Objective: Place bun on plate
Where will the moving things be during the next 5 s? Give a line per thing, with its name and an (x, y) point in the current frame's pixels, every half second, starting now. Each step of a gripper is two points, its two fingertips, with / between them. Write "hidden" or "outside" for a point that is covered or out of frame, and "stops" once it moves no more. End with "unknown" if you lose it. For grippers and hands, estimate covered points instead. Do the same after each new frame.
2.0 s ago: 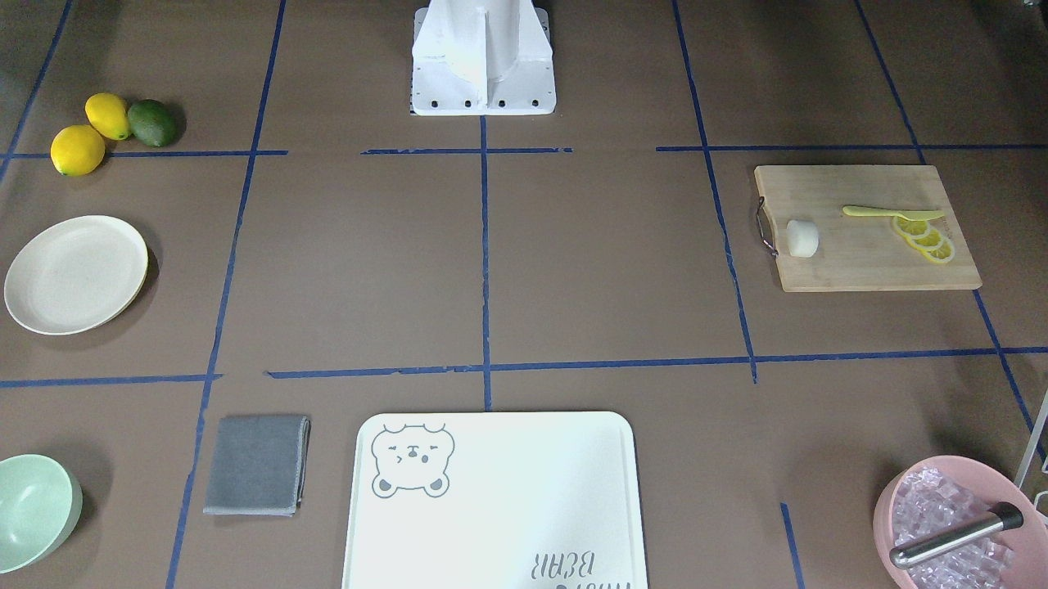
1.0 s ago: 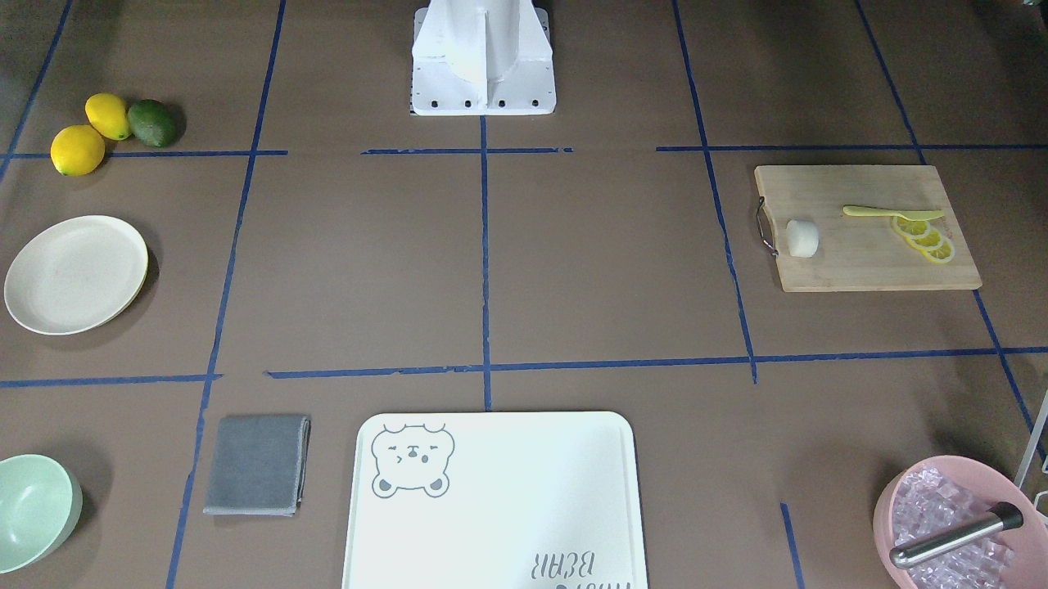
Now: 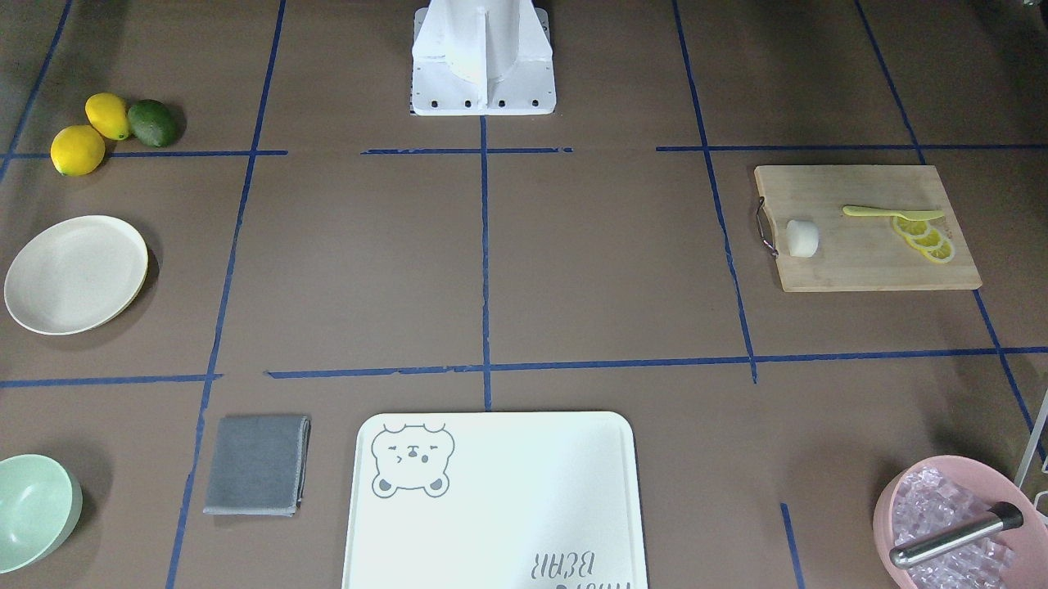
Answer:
round white plate: (75, 275) (75, 275) (75, 275) (75, 275) (80, 274) (94, 270) (155, 283) (272, 280) (400, 275) (486, 272) (485, 275)
robot's right gripper: outside outside (25, 282)/outside (33, 278)/outside (29, 279)/(24, 279) (34, 270)/(31, 271) (79, 279)/(77, 279) (262, 290)/(260, 291) (403, 277)/(401, 277) (425, 266)/(423, 266) (423, 265)/(418, 265)

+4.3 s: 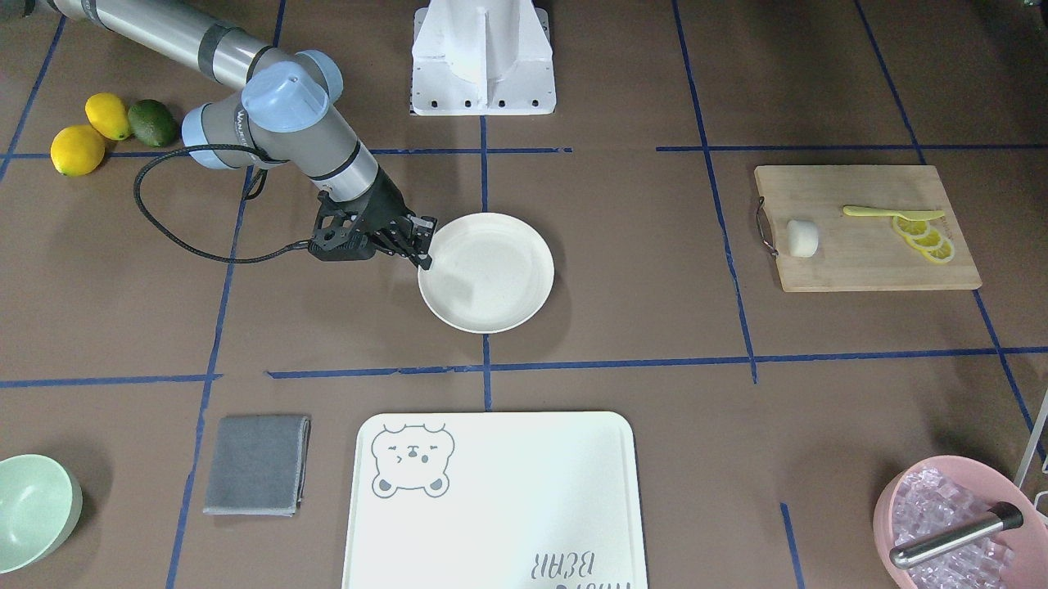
robot's left gripper: outside outside outside outside outside/(1007, 204) (909, 211)/(852, 214) (848, 226)/(795, 229) (841, 241)/(789, 243) (834, 235)/(783, 237) (830, 229)/(780, 231) (823, 231)/(782, 233)
robot's right gripper: (427, 266)/(425, 267) (421, 266)/(418, 266) (439, 258)/(408, 259) (439, 238)/(388, 239) (390, 245)/(331, 248) (274, 267)/(209, 276) (90, 281)/(14, 296) outside outside stops

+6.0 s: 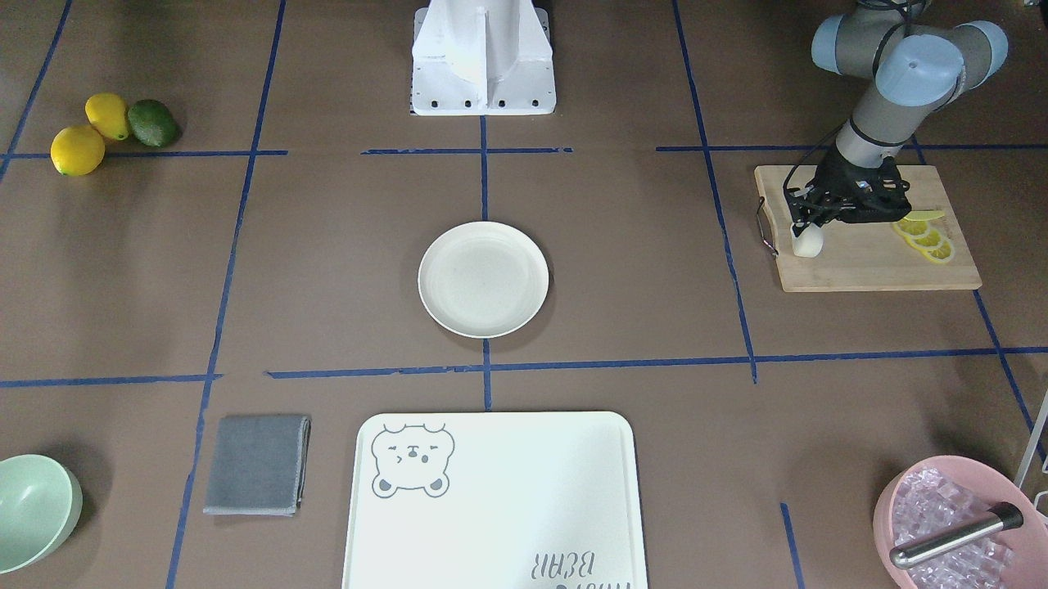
small white bun: (807, 239) (773, 249) (739, 260) (694, 266) (607, 257) (554, 257) (501, 257) (480, 267) (481, 278) stops
robot's left gripper: (808, 234)/(797, 234) (806, 232)/(796, 232) (772, 248)/(762, 248) (698, 259)/(686, 259) (611, 247)/(599, 248) (539, 243)/(527, 244) (488, 242)/(477, 244) (486, 265)/(475, 266) (491, 270)/(472, 272) (506, 269)/(461, 272) (572, 268)/(511, 269)

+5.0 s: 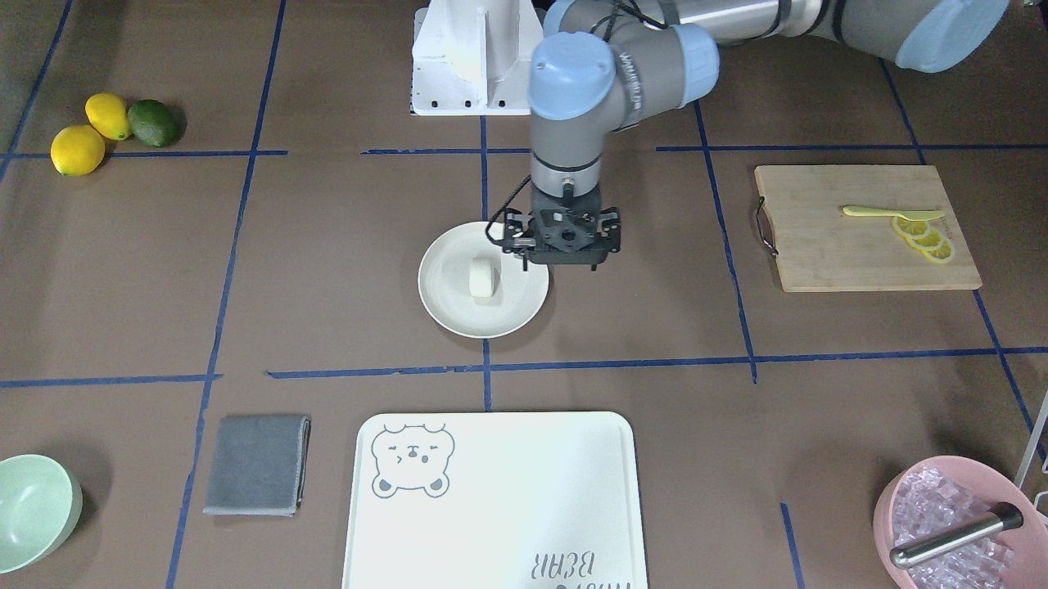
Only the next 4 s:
robot's left gripper: (584, 267)/(522, 268) (761, 268)/(694, 259) (973, 268)/(901, 254) outside outside outside outside outside outside

